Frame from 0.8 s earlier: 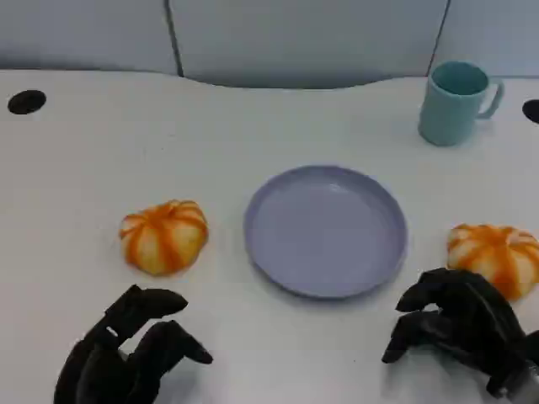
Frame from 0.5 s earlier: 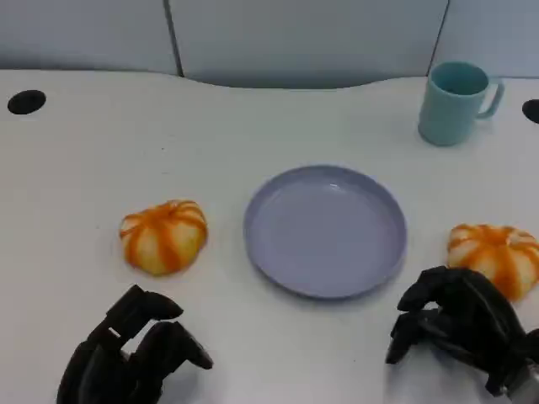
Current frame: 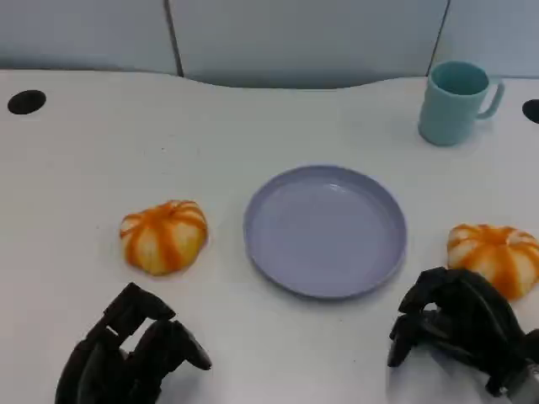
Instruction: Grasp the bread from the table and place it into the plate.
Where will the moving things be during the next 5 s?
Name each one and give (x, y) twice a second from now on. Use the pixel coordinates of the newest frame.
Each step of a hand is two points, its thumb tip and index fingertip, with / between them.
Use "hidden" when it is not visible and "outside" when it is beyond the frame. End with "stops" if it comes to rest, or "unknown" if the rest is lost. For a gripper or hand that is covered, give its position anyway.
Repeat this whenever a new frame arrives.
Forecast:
orange striped bread: (163, 237) (163, 237) (163, 237) (163, 237) (163, 237) (164, 236) (165, 232) (167, 228) (175, 199) (184, 170) (275, 162)
left robot hand: (209, 367)/(174, 316) (195, 342)/(182, 276) (181, 318)/(190, 235) (160, 290)/(188, 195) (156, 272)/(191, 198) (154, 254)/(191, 199) (155, 245)/(186, 200) (157, 241)/(183, 205) (165, 224)/(185, 178) (174, 208)/(187, 151) (250, 199)/(277, 143)

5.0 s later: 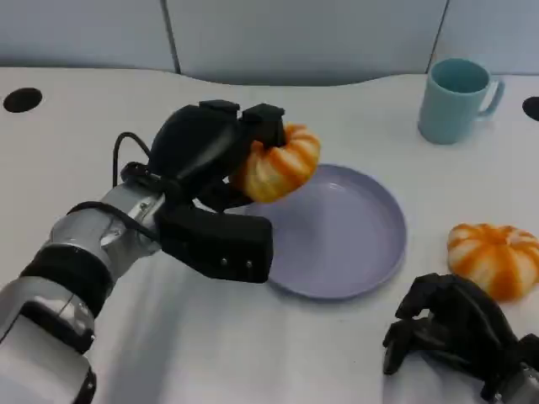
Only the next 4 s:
orange striped bread: (275, 162) (315, 186) (325, 217) (314, 230) (309, 229) stops
left robot hand: (250, 199)/(277, 143) (287, 220)/(320, 166) (297, 234)/(337, 185) (292, 234)/(342, 183) (283, 219)/(319, 149) (260, 227)/(267, 150) (224, 279)/(205, 223) (209, 343)/(175, 288) (205, 362)/(172, 308)

